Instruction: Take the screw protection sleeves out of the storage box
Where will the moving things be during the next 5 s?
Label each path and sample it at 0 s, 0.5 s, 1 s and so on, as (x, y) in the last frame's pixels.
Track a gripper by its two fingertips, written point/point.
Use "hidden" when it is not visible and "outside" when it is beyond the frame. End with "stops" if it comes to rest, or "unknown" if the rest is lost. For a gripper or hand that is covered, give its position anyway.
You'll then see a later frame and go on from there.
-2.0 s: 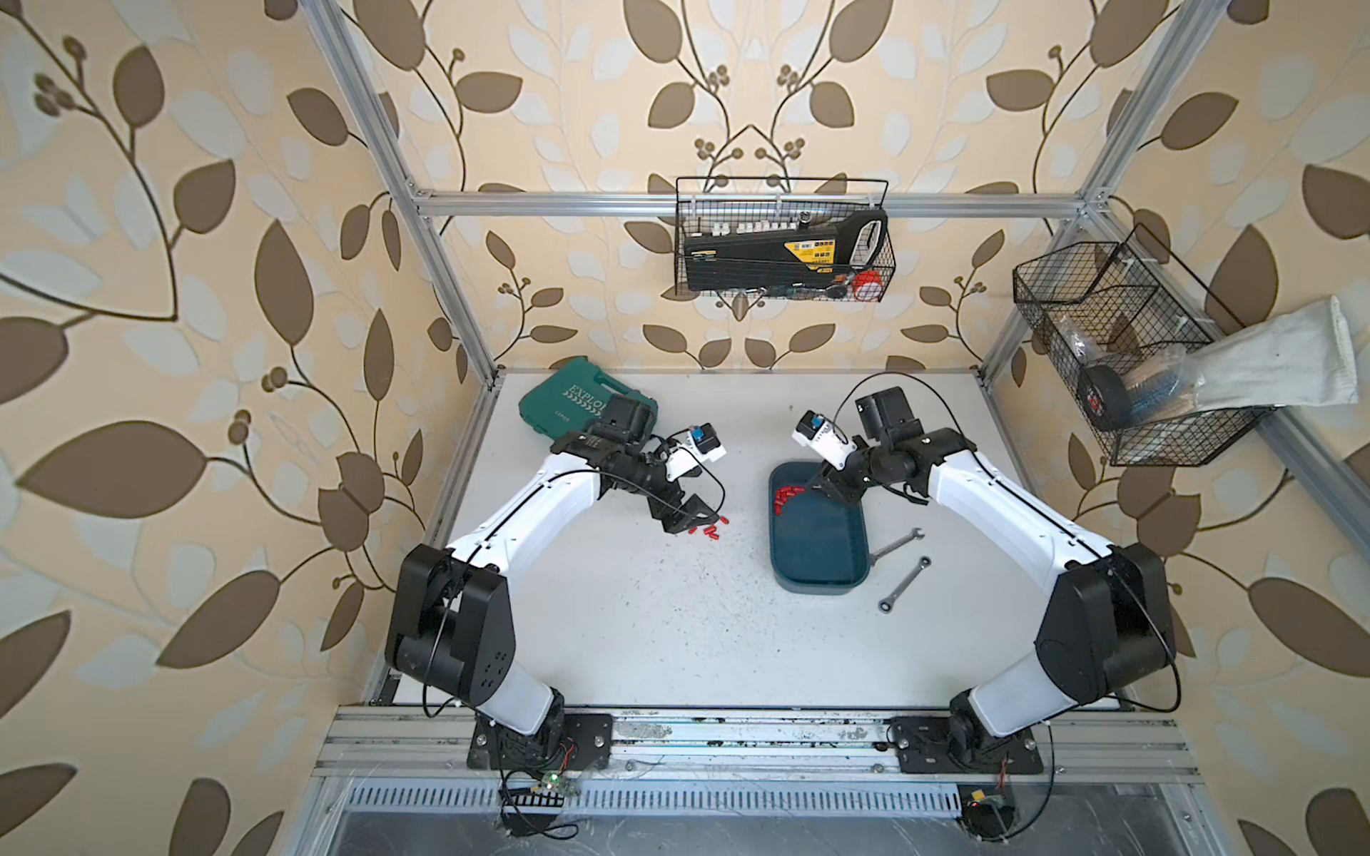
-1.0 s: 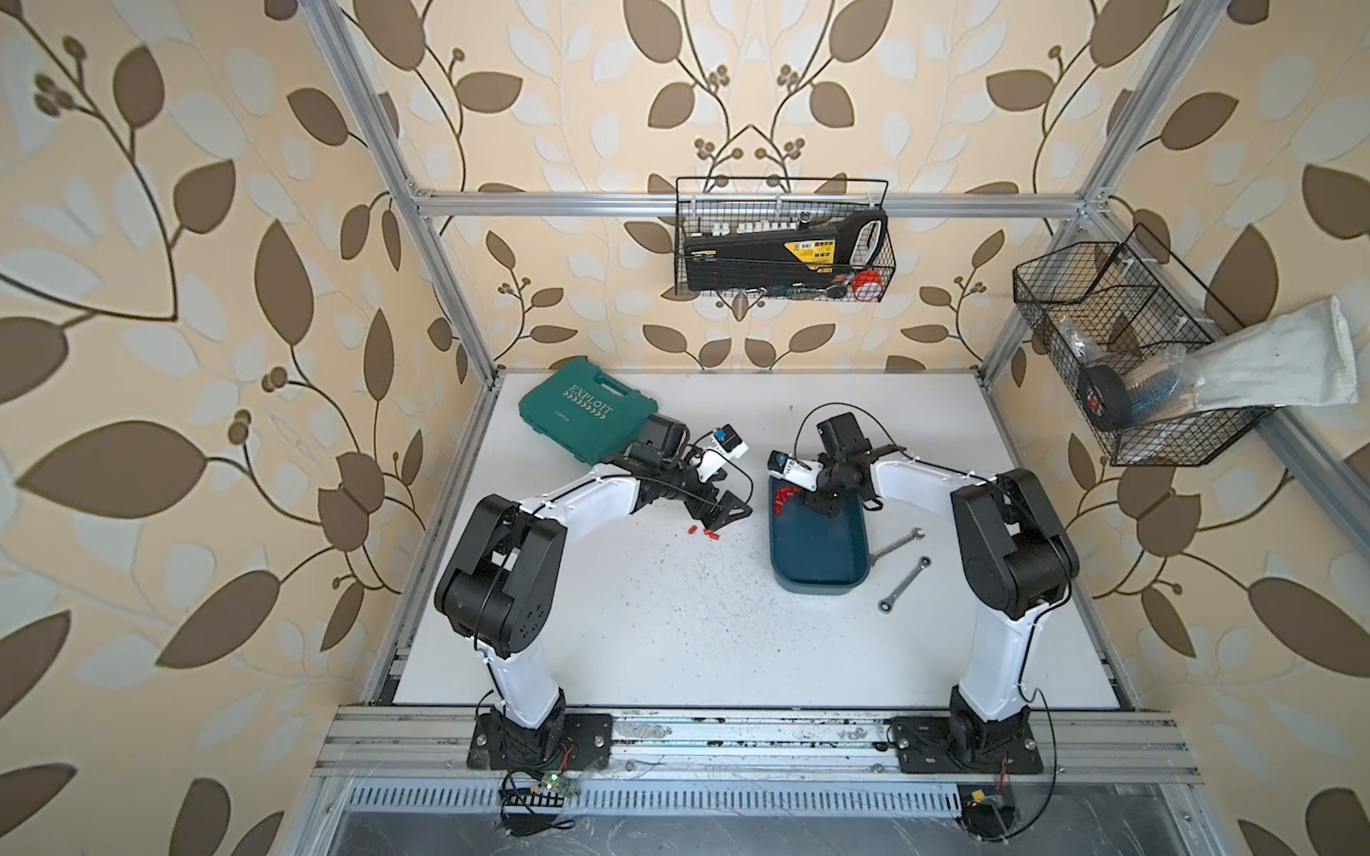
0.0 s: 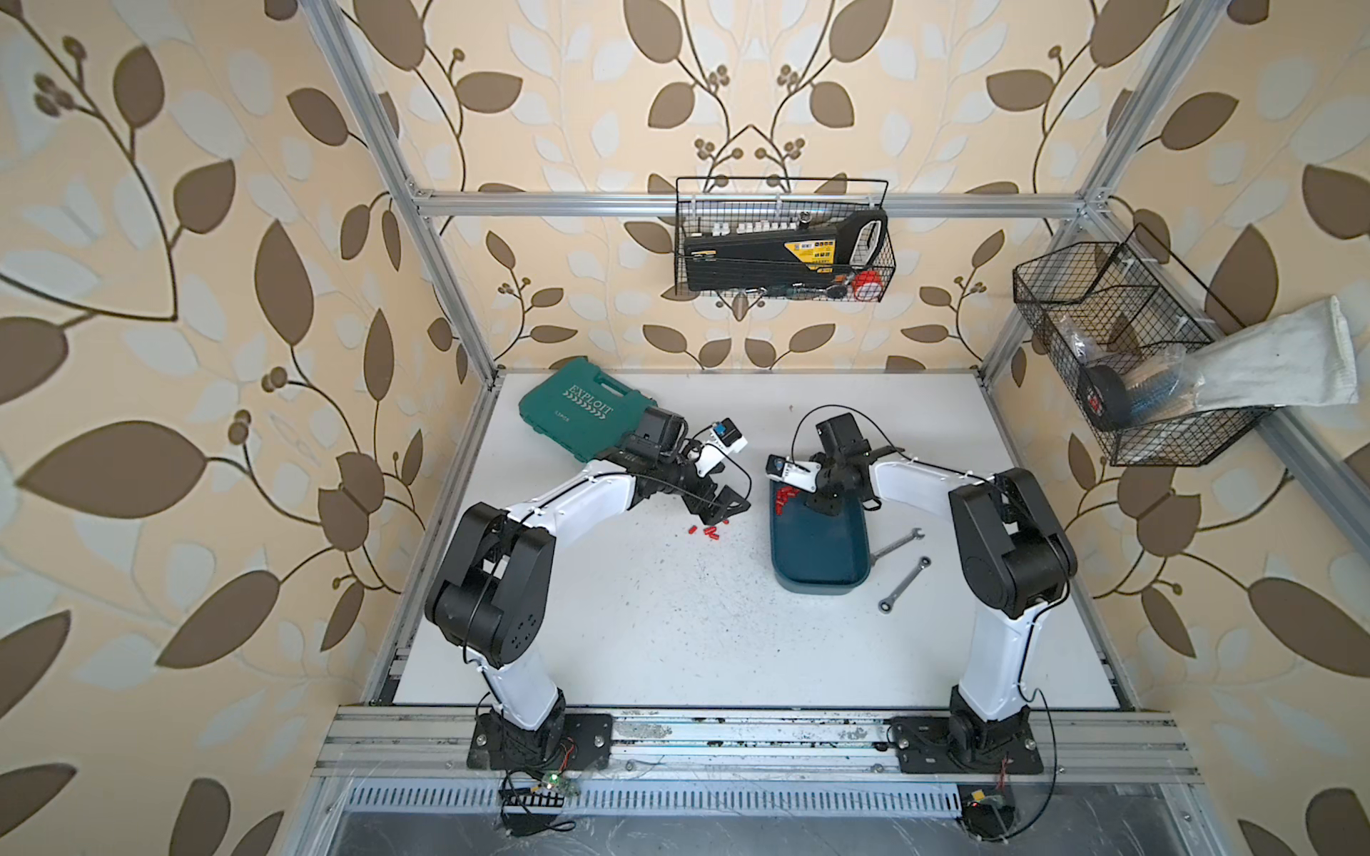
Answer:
red screw sleeve: (796, 494) (803, 498) (744, 514) (728, 530) stops
robot's left gripper: (724, 469)/(748, 506) (695, 469)/(719, 508) (642, 484)/(666, 522) (643, 485)/(664, 523) (645, 486)/(665, 524) (666, 486)/(686, 523) (742, 475)/(759, 511) (785, 475)/(795, 507) (793, 482)/(797, 505) (792, 488)/(793, 503) (794, 497)/(794, 498)
robot's right gripper: (803, 492)/(803, 491) (805, 492)/(805, 490) (734, 514)/(735, 512) (719, 527)/(720, 524) (721, 531)/(726, 518) (755, 493)/(763, 475) (838, 474)/(858, 459) (881, 454)/(907, 442) (889, 452)/(916, 441) stops

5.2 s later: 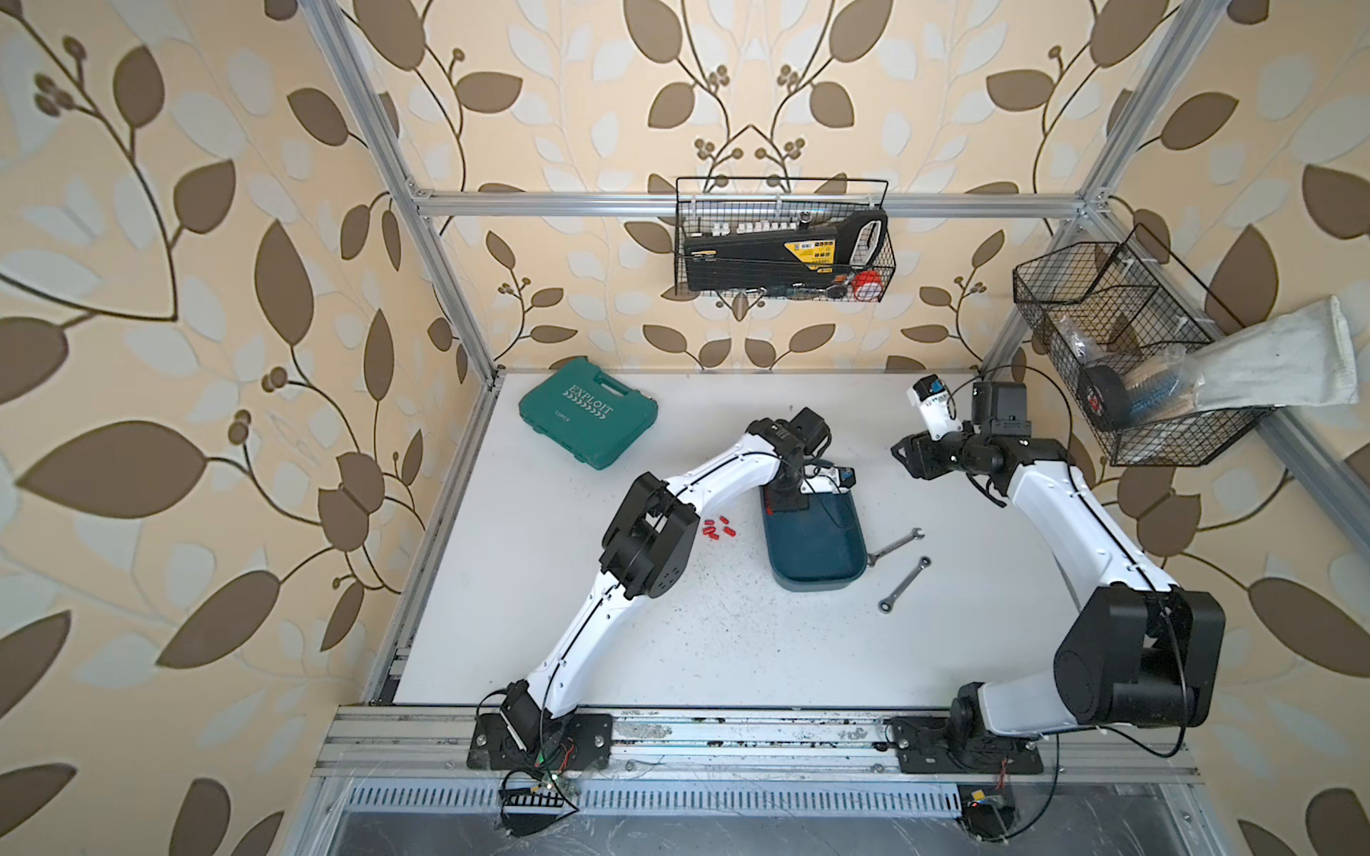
red screw sleeve: hidden hidden (771, 507) (768, 507) (762, 507) (760, 506) (761, 503) (762, 501) hidden (693, 520) (691, 522)
robot's left gripper: (795, 499)/(795, 500) (773, 501)/(776, 517) (777, 475)/(782, 499) (787, 481)/(788, 505) (780, 483)/(778, 505) (773, 490)/(771, 497) (780, 497)/(780, 498) (788, 487)/(788, 488) (691, 505)/(692, 506) (690, 517)/(696, 523) (686, 499)/(701, 513)
robot's right gripper: (893, 451)/(920, 440) (873, 468)/(897, 455) (849, 485)/(869, 474) (874, 475)/(896, 466) (875, 476)/(897, 468) (876, 476)/(898, 468) (877, 476)/(900, 467) (879, 479)/(901, 470) (832, 503)/(849, 485) (824, 510)/(841, 491) (814, 513)/(830, 491)

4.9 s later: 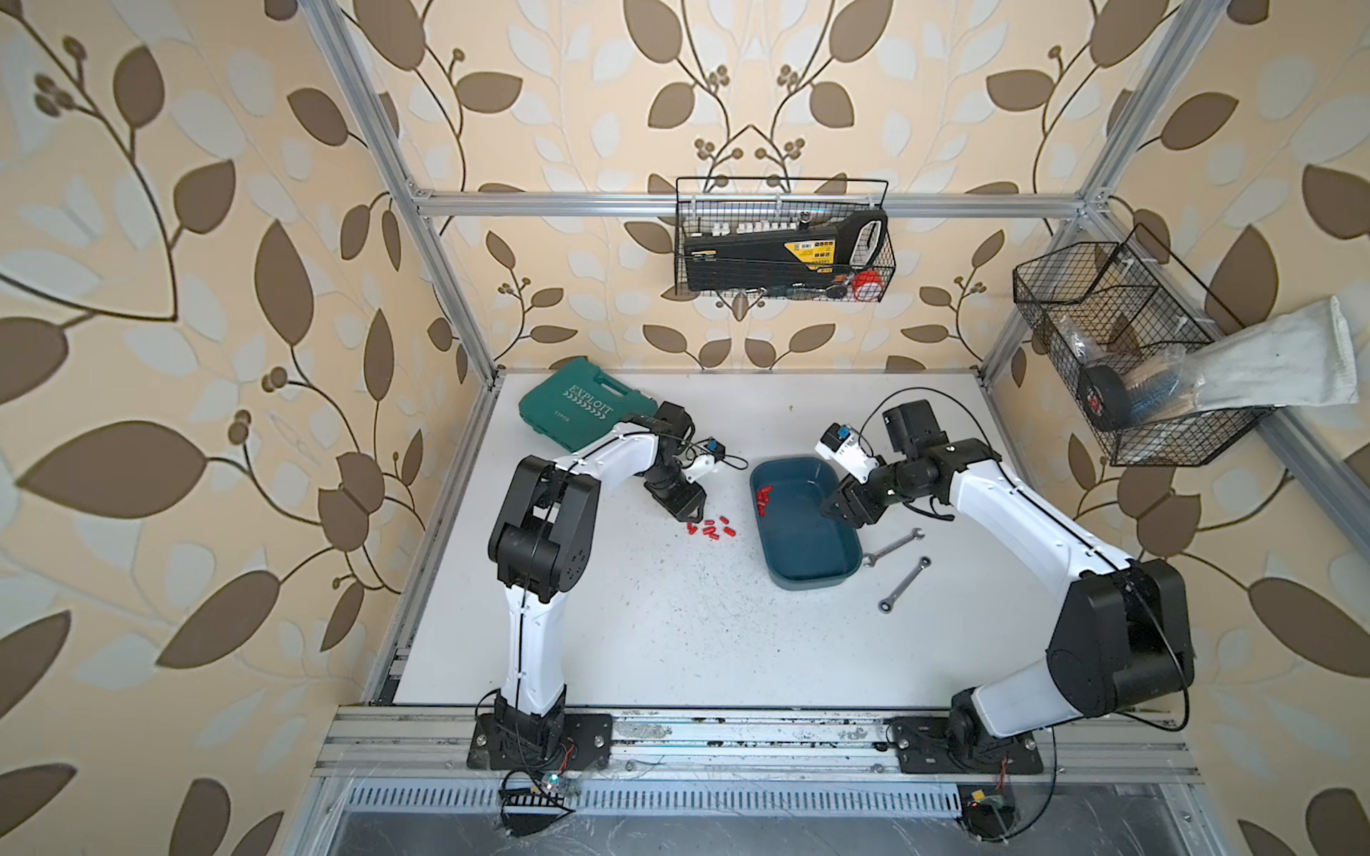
red screw sleeve: (764, 496) (764, 496) (764, 496) (764, 496) (766, 498) (763, 496) (741, 507) (705, 533) (709, 533) (736, 556) (756, 565)
robot's left gripper: (687, 508)/(700, 520) (671, 485)/(693, 508) (666, 476)/(689, 501) (664, 476)/(688, 501) (664, 475)/(688, 502) (659, 472)/(685, 501) (641, 490)/(669, 521) (613, 473)/(641, 504) (624, 476)/(646, 509) (632, 481)/(652, 516) (657, 491)/(672, 530)
robot's right gripper: (820, 512)/(837, 492) (789, 504)/(794, 482) (774, 498)/(775, 479) (771, 493)/(770, 482) (772, 488)/(772, 486) (796, 476)/(796, 474) (747, 508)/(747, 506) (710, 535)/(711, 532) (706, 531)/(709, 523) (717, 534)/(721, 518) (776, 498)/(783, 480)

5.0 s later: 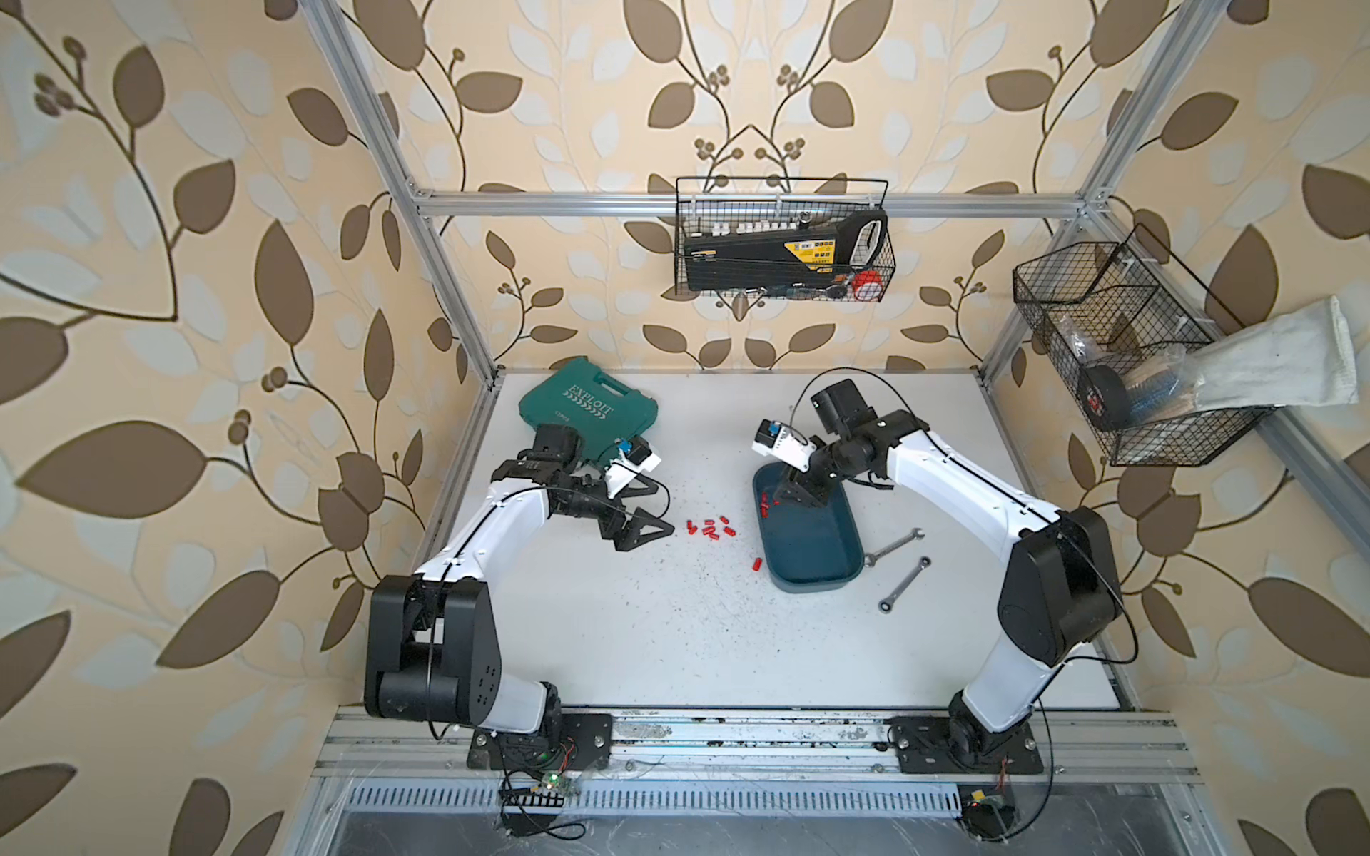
red screw sleeve: (766, 499) (766, 499) (766, 499) (768, 497) (780, 496) (790, 494) hidden hidden (777, 481) (733, 526) (717, 553)
robot's left gripper: (657, 491)/(672, 530) (669, 499)/(682, 539) (682, 513)/(693, 557) (703, 518)/(711, 567) (706, 511)/(716, 559) (684, 504)/(697, 549) (686, 507)/(698, 551) (686, 508)/(697, 552) (670, 505)/(683, 549) (646, 493)/(660, 538) (638, 490)/(653, 534)
robot's right gripper: (776, 498)/(783, 480) (787, 506)/(798, 491) (770, 503)/(783, 492) (775, 502)/(784, 495) (785, 496)/(786, 495) (785, 485)/(789, 481) (788, 508)/(800, 495) (789, 498)/(793, 493) (784, 481)/(785, 480) (724, 541)/(725, 539) (715, 559)/(719, 550)

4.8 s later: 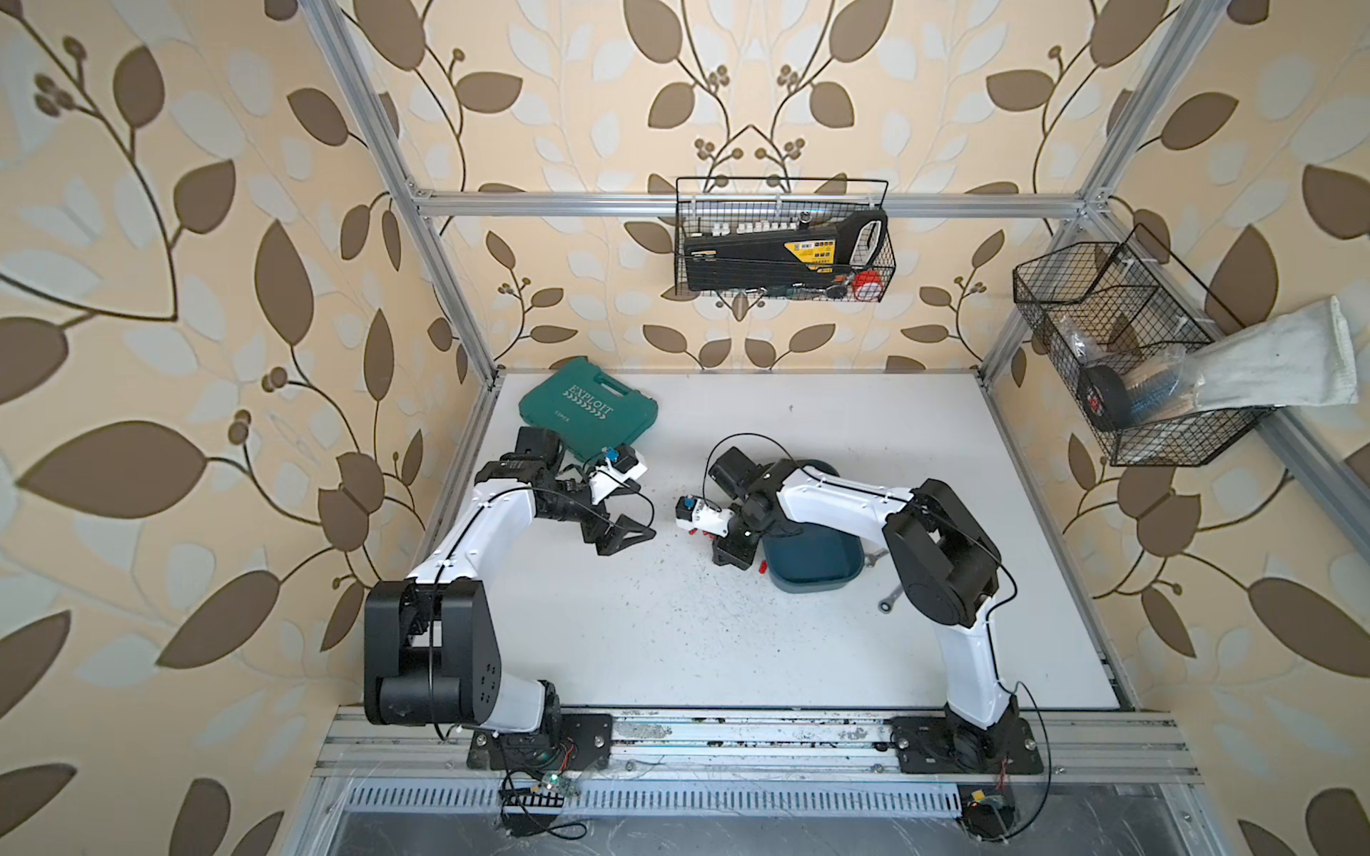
robot's left gripper: (639, 490)/(653, 534) (640, 489)/(654, 533) (660, 489)/(672, 533) (692, 510)/(700, 556) stops
robot's right gripper: (717, 562)/(719, 558) (717, 557)/(723, 542) (759, 500)/(768, 484) (776, 506)/(786, 499) (767, 511)/(777, 507) (762, 519)/(771, 515) (772, 513)/(773, 513) (770, 513)/(777, 510) (760, 518)/(771, 513) (760, 511)/(766, 508) (769, 507)/(770, 507)

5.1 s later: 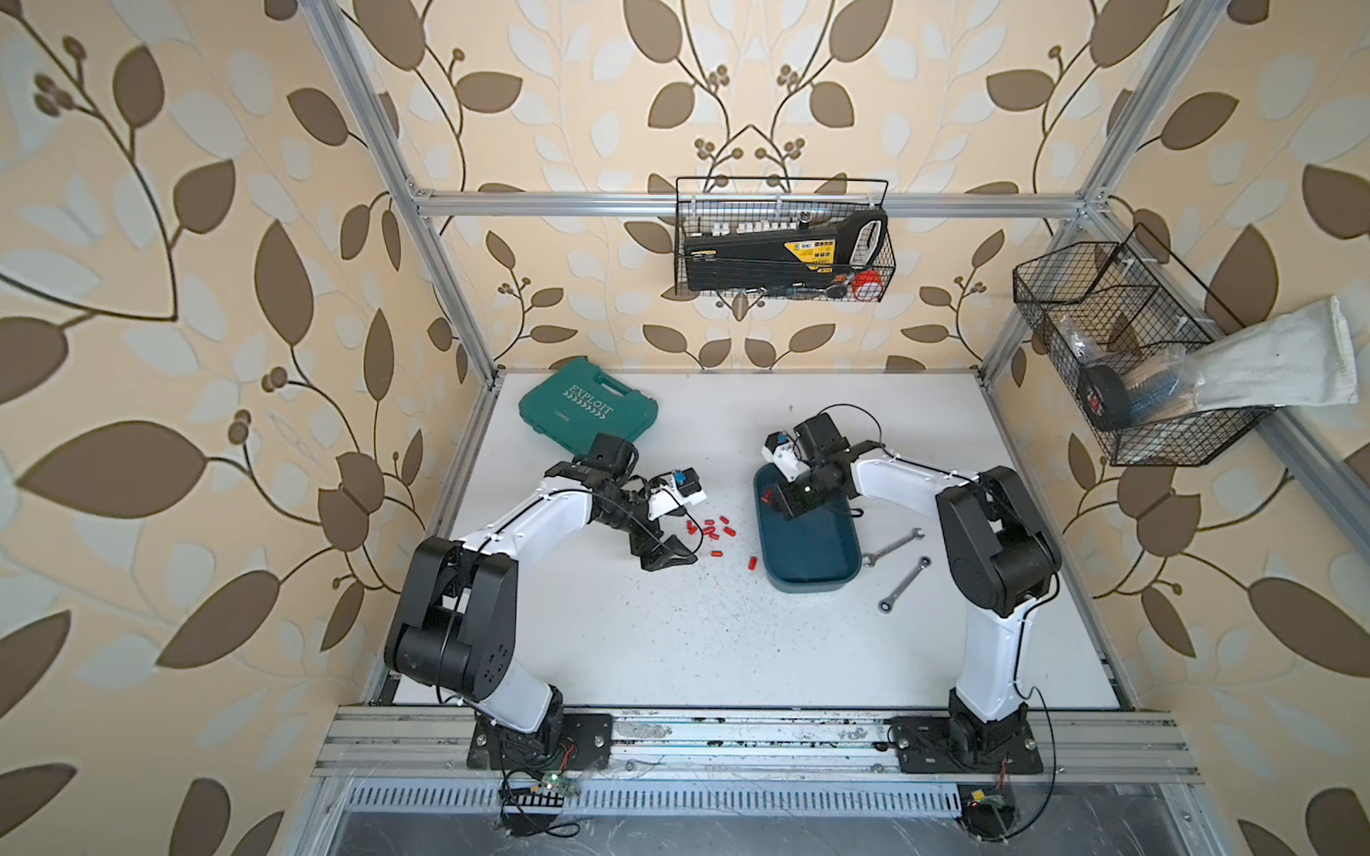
red screw sleeve: (768, 501) (768, 501) (709, 548) stops
robot's left gripper: (684, 514)/(694, 560) (679, 509)/(689, 555) (639, 486)/(655, 531) (638, 486)/(654, 531) (641, 486)/(657, 530) (705, 482)/(717, 523) (762, 482)/(769, 513) (779, 486)/(780, 506) (767, 486)/(770, 505) (766, 495)/(767, 501) (780, 503)/(780, 505)
robot's right gripper: (774, 506)/(776, 506) (772, 510)/(773, 509) (712, 556)/(712, 554) (708, 555)/(712, 548) (720, 540)/(727, 526) (795, 485)/(806, 472) (856, 463)/(873, 457) (879, 452)/(897, 447) stops

